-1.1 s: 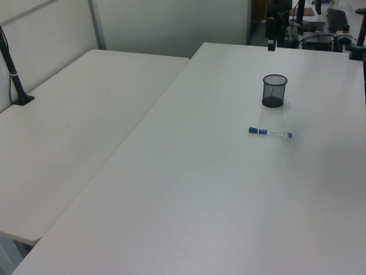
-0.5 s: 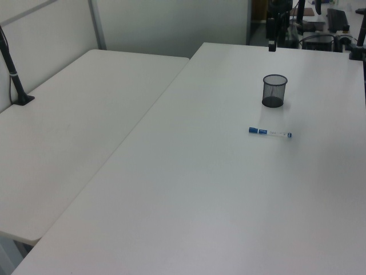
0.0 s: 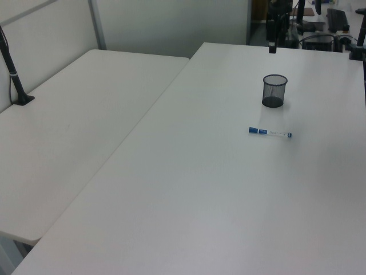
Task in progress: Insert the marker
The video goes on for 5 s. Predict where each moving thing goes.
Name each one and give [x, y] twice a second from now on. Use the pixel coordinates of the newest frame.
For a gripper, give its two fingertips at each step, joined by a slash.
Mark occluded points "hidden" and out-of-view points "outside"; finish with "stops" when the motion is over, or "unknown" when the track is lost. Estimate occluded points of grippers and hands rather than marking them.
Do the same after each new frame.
blue and white marker: [270, 133] [270, 133] [270, 133] [270, 133] [270, 133] [270, 133] [270, 133] [269, 132] [265, 119] [262, 90] [264, 60]
gripper: [281, 46]/[273, 54] [283, 55]/[276, 64] [279, 84]/[273, 94] [264, 106]/[260, 117] [263, 115]/[259, 124] [263, 123]/[261, 132] [258, 131]/[256, 135] [257, 131]/[256, 134] [252, 118]/[251, 120] [249, 88]/[248, 90] [254, 52]/[252, 54]

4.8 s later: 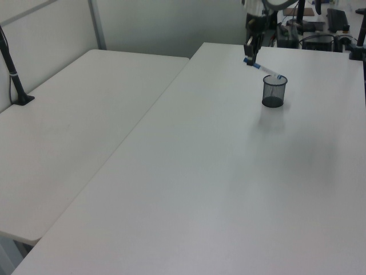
blue and white marker: [262, 68] [266, 53] [272, 52] [269, 59] [265, 70] [266, 75] [272, 82] [274, 86] stops
gripper: [252, 64]/[250, 66] [257, 45]/[255, 46] [263, 44]/[261, 46] [261, 52]/[259, 53] [256, 65]/[254, 66] [254, 70]/[252, 72] [258, 64]/[249, 73] [263, 61]/[253, 69] [271, 54]/[263, 63] [276, 49]/[270, 58] [282, 38]/[274, 46]

